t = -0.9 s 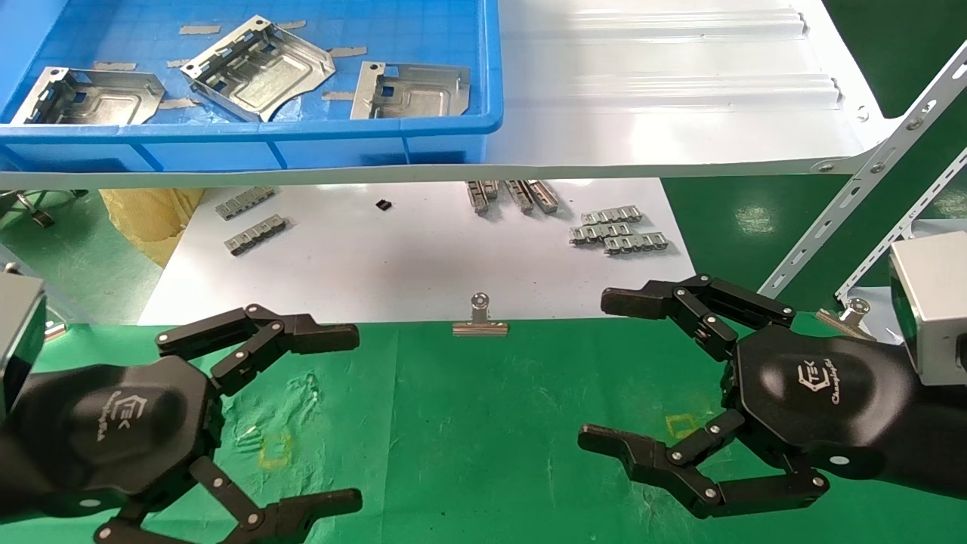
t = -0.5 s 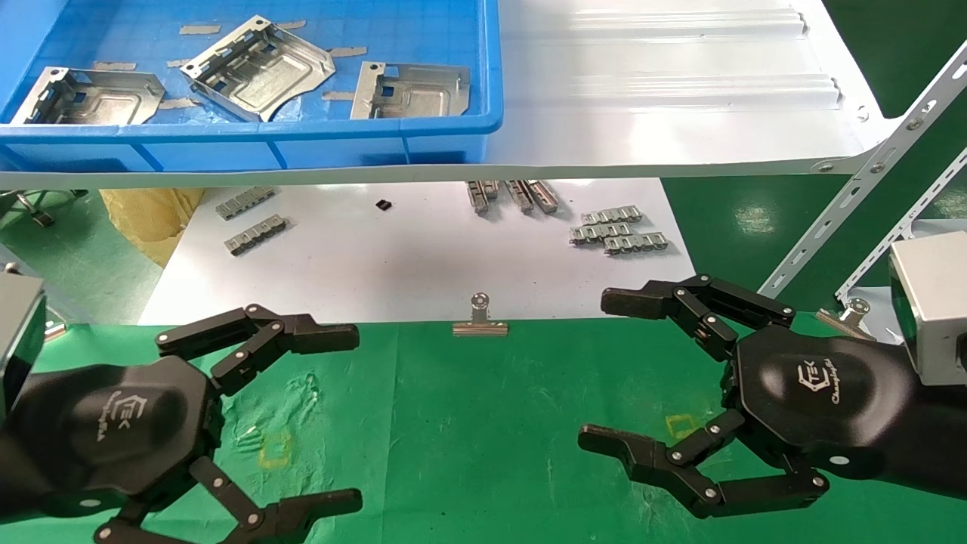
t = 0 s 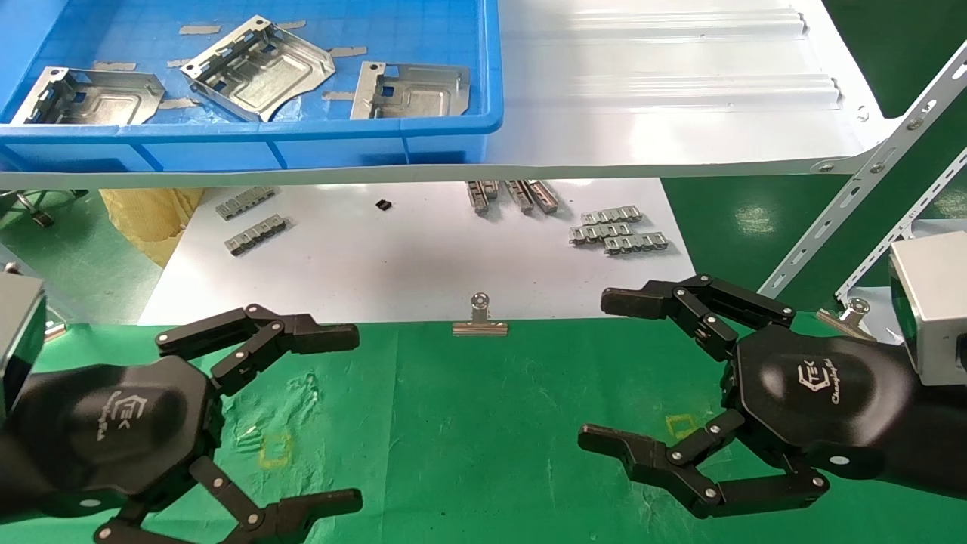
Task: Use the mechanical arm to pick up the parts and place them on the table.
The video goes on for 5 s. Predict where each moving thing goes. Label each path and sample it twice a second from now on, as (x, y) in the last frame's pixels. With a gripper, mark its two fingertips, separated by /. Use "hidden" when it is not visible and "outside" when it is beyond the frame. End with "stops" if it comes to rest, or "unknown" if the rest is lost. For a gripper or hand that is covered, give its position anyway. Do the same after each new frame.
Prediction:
silver stamped metal bracket: (258, 68) (258, 68) (258, 68) (258, 68) (258, 68) (258, 68) (258, 68) (258, 68) (263, 71) (291, 53) (302, 121)
robot's left gripper: (357, 479)/(353, 344) (357, 479)/(353, 344) (357, 479)/(353, 344) (357, 479)/(353, 344) (366, 368)/(353, 245) (338, 36)/outside (290, 22)/outside (273, 40)/(228, 4) (259, 42)/(237, 25) outside (361, 66)/(357, 52)
robot's right gripper: (590, 431)/(602, 295) (590, 431)/(602, 295) (590, 431)/(602, 296) (581, 416)/(592, 304) (570, 385)/(577, 325) (568, 361)/(570, 345) (568, 356)/(569, 349) (568, 356)/(569, 349) (568, 367)/(571, 339) (574, 398)/(583, 315) (586, 424)/(597, 299)

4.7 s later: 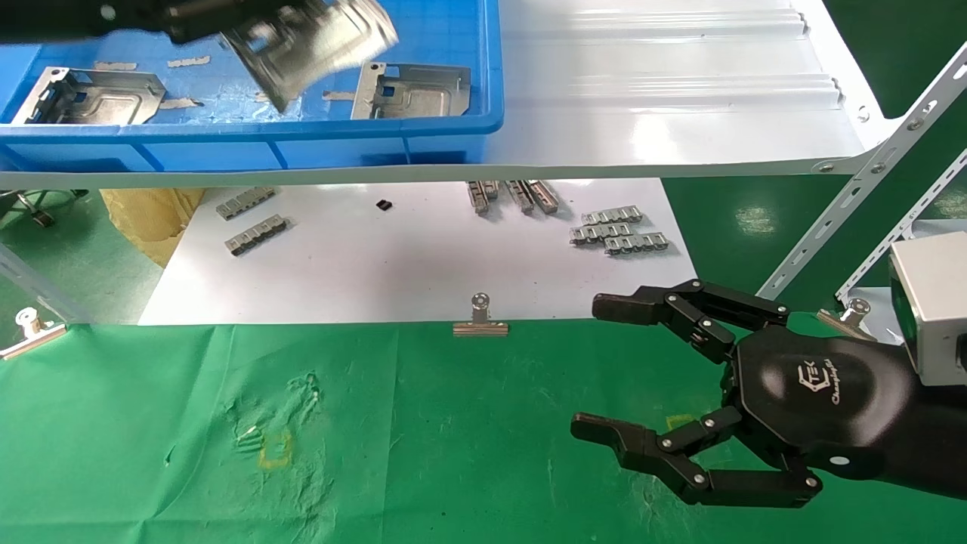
silver stamped metal bracket: (308, 41) (299, 175) (289, 310) (280, 444) stops
robot's left gripper: outside (365, 183)/(363, 169) (304, 364)/(306, 353) (297, 400)/(299, 389) (297, 384)/(298, 364) (297, 395)/(293, 349) (308, 401)/(302, 333) (334, 396)/(324, 318) (350, 400)/(338, 312) (357, 434)/(348, 323) (357, 491)/(355, 350)
robot's right gripper: (579, 411)/(590, 307) (588, 429)/(601, 296) stops

